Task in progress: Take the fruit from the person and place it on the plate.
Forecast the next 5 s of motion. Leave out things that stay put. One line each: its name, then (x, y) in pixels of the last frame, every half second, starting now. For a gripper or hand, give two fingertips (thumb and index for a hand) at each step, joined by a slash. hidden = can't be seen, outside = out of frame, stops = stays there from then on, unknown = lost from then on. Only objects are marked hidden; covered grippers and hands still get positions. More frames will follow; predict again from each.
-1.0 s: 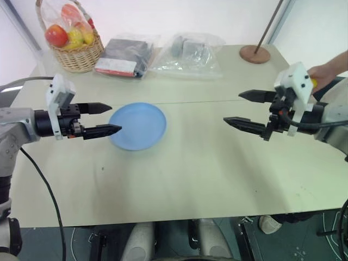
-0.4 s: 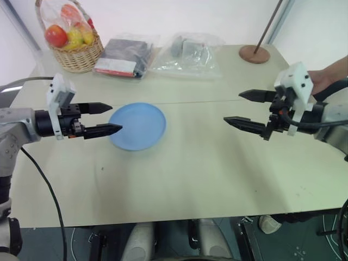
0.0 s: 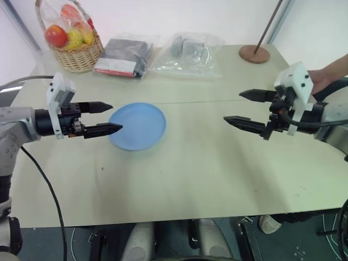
yellow-green mango: hidden hidden (201, 35) (176, 29) (180, 34) (177, 32) (178, 32) (179, 32) (180, 32) (169, 38) (138, 96)
left gripper: (113, 107)/(123, 126) (114, 106)/(123, 126) (114, 101)/(125, 120) (118, 85)/(132, 102) (120, 90)/(133, 107) (119, 93)/(133, 110) (118, 92)/(132, 110) (117, 93)/(131, 111) (117, 95)/(131, 112) (110, 97)/(125, 114) (92, 100)/(108, 118)
right gripper: (239, 94)/(223, 117) (239, 94)/(223, 117) (239, 94)/(223, 117) (218, 66)/(206, 78) (188, 35)/(183, 31) (180, 40)/(174, 36) (180, 44)/(174, 42) (176, 48)/(171, 46) (173, 51)/(167, 47) (163, 58)/(157, 55) (135, 105)/(129, 108)
human hand: (308, 95)/(299, 84) (307, 94)/(299, 83) (212, 36)/(190, 25) (180, 13)/(158, 13) (184, 20)/(162, 21) (178, 15)/(160, 20) (178, 15)/(159, 20) (179, 14)/(159, 20) (180, 14)/(159, 20) (195, 12)/(178, 11) (306, 97)/(299, 95)

